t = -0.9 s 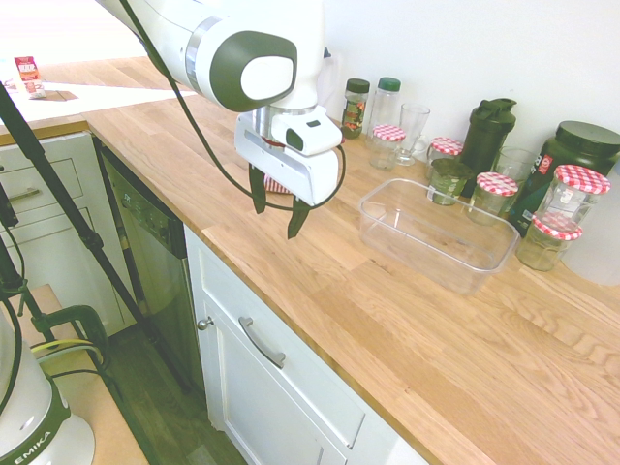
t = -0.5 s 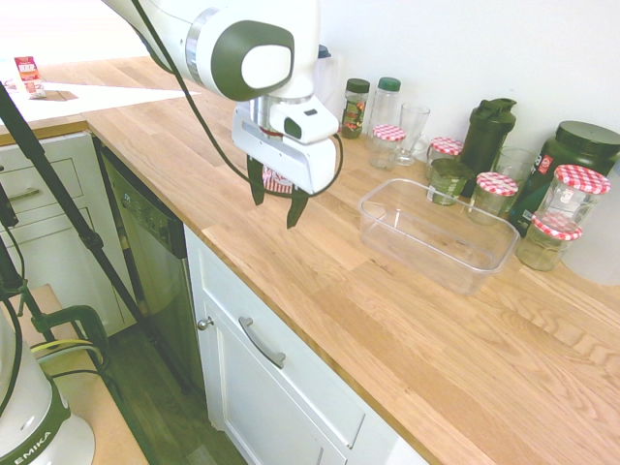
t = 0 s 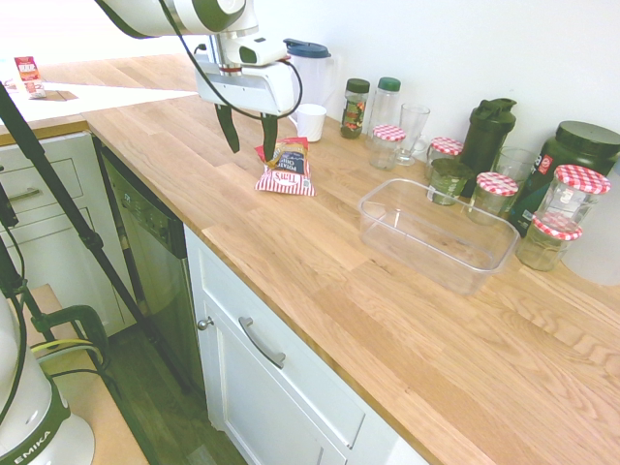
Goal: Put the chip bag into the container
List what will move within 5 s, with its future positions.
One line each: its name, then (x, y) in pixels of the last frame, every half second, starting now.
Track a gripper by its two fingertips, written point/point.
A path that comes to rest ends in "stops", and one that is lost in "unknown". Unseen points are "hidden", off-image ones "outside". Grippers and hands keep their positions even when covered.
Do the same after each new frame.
red and white striped chip bag: (285, 169) (285, 169) (285, 169) (285, 169) (287, 171) (288, 172) (289, 168) (296, 140) (327, 137) (376, 170) (426, 202)
gripper: (271, 153)/(240, 146) (272, 129)/(242, 129) (287, 131)/(259, 132) (301, 143)/(273, 144) (299, 152)/(270, 151) (297, 162)/(279, 160) (290, 160)/(286, 159) (290, 130)/(290, 130) (336, 86)/(336, 86) (414, 134)/(414, 134) (440, 183)/(440, 183)

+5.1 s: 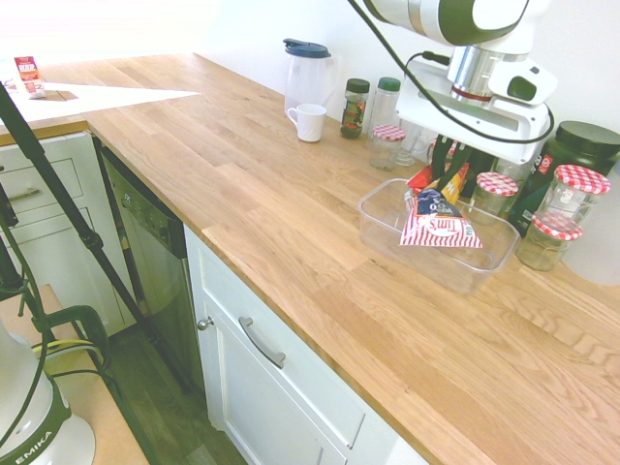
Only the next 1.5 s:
red and white striped chip bag: (439, 211) (433, 218) (428, 224) (424, 229)
gripper: (439, 191)/(439, 191) (435, 209)/(435, 209) (434, 214)/(434, 214) (441, 192)/(424, 185)

